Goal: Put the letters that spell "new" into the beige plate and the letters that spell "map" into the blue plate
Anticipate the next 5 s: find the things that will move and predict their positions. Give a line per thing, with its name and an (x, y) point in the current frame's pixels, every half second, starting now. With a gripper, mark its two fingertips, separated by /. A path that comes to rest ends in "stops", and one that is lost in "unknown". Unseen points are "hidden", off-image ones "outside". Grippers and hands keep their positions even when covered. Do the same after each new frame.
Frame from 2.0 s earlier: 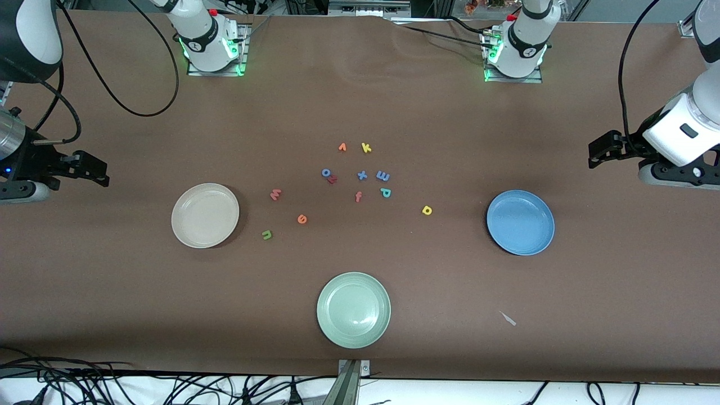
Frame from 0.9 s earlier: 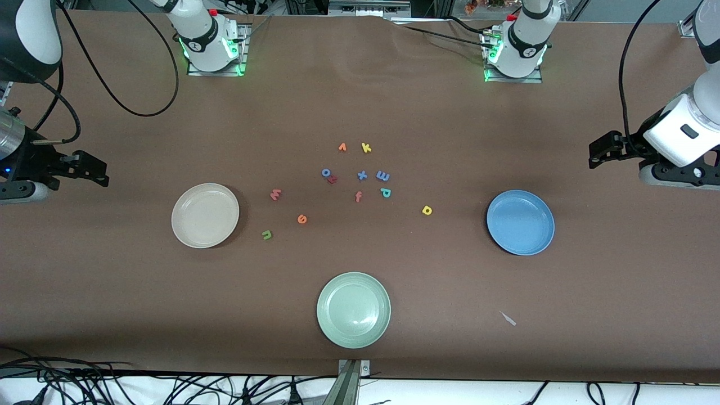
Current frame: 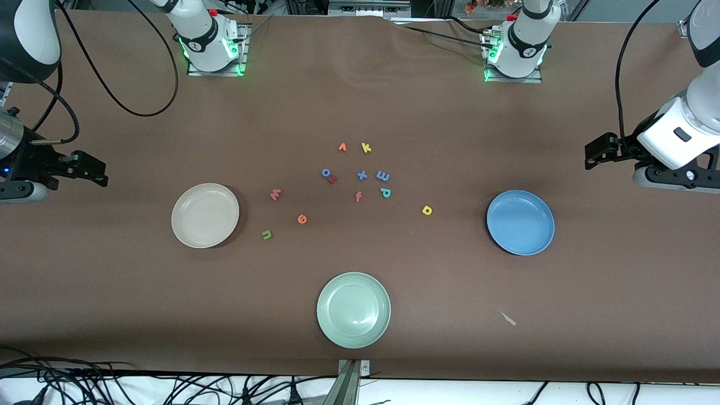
robot's left gripper: (587, 165)/(633, 169) (586, 165)/(632, 169) (569, 168)/(613, 174) (574, 169)/(618, 174) (575, 169)/(619, 174) (575, 169)/(619, 174) (552, 173)/(595, 179) (458, 196)/(492, 209) (433, 209)/(462, 222) (418, 202)/(443, 215) (418, 202)/(438, 213)
robot's right gripper: (60, 186)/(105, 183) (60, 186)/(105, 183) (59, 185)/(103, 183) (58, 185)/(103, 183) (59, 185)/(103, 182) (82, 184)/(124, 179) (143, 194)/(181, 189) (185, 216)/(221, 211) (225, 234)/(258, 227) (237, 244)/(268, 236) (248, 242)/(276, 234)

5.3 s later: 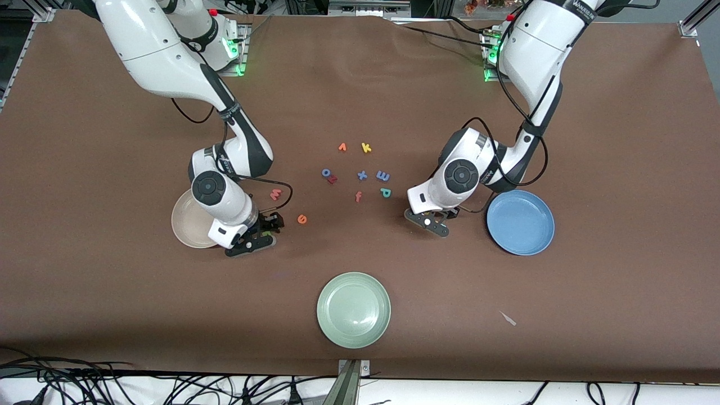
green letter n: (267, 234) (267, 234) hidden hidden (204, 213) hidden hidden (208, 213) stops
robot's left gripper: (419, 203)/(436, 212) (424, 206)/(432, 210) (436, 207)/(444, 212) (518, 219)/(525, 225) (506, 216)/(521, 228) (489, 216)/(515, 236) (445, 204)/(473, 218) (405, 188)/(435, 190) (386, 179)/(412, 168) (371, 180)/(390, 161) (374, 177)/(385, 166)
robot's right gripper: (252, 238)/(277, 230) (256, 237)/(274, 231) (262, 236)/(270, 233) (249, 236)/(258, 233) (196, 218)/(205, 215) (211, 214)/(229, 209) (252, 218)/(271, 217) (284, 224)/(302, 226) (297, 222)/(314, 224) (296, 222)/(312, 224) (297, 222)/(306, 223)

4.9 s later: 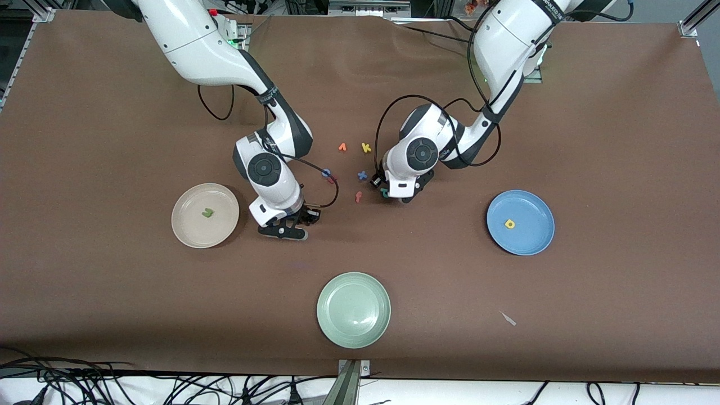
red letter w: hidden (276, 195) (276, 195) (276, 195) hidden hidden (276, 195) (266, 198) (226, 202) (195, 202) (196, 201)
robot's left gripper: (374, 177)/(385, 165) (377, 177)/(384, 169) (381, 183)/(386, 178) (431, 193)/(437, 188) (493, 206)/(501, 202) (512, 207)/(525, 204) (469, 204)/(501, 202) (402, 183)/(434, 182) (374, 182)/(403, 190) (373, 183)/(399, 194) (379, 185)/(400, 196)
robot's right gripper: (299, 222)/(307, 223) (241, 225)/(250, 225) (208, 209)/(218, 208) (228, 204)/(244, 204) (262, 195)/(278, 198) (264, 193)/(279, 197) (271, 193)/(284, 196) (271, 198)/(278, 199) (209, 204)/(217, 204) (190, 203)/(199, 202) (175, 204)/(194, 203)

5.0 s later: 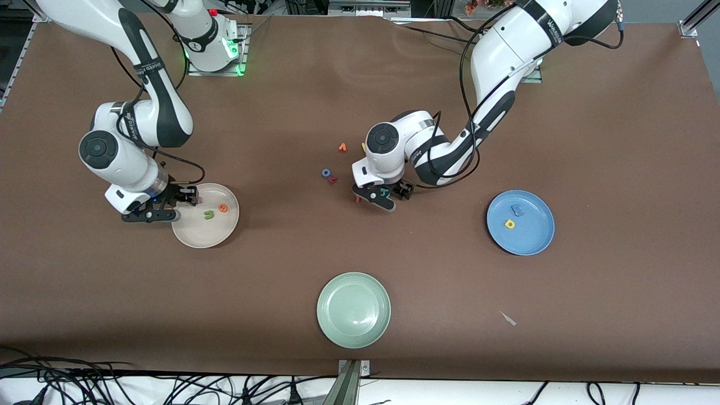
robot's left gripper: (379, 185)/(400, 195) (378, 187)/(397, 197) (378, 188)/(392, 196) (381, 194)/(390, 200) (436, 223)/(448, 228) (499, 237)/(512, 242) (525, 229)/(536, 235) (527, 229)/(552, 242) (529, 232)/(562, 249) (543, 216)/(582, 233) (546, 200)/(586, 218)
robot's right gripper: (176, 204)/(194, 203) (153, 208)/(186, 207) (102, 182)/(143, 181) (84, 167)/(128, 166) (84, 163)/(127, 163) (80, 163)/(124, 163) stops

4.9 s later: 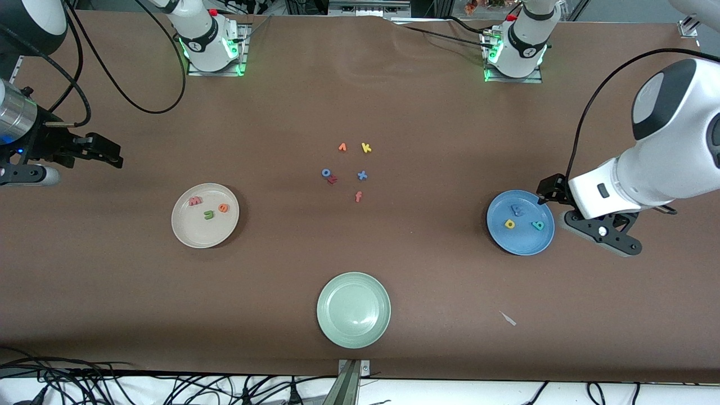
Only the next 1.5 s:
robot's left gripper: (542, 200)/(582, 219) (570, 187)/(615, 201) (595, 170)/(643, 178) (598, 154)/(647, 163)

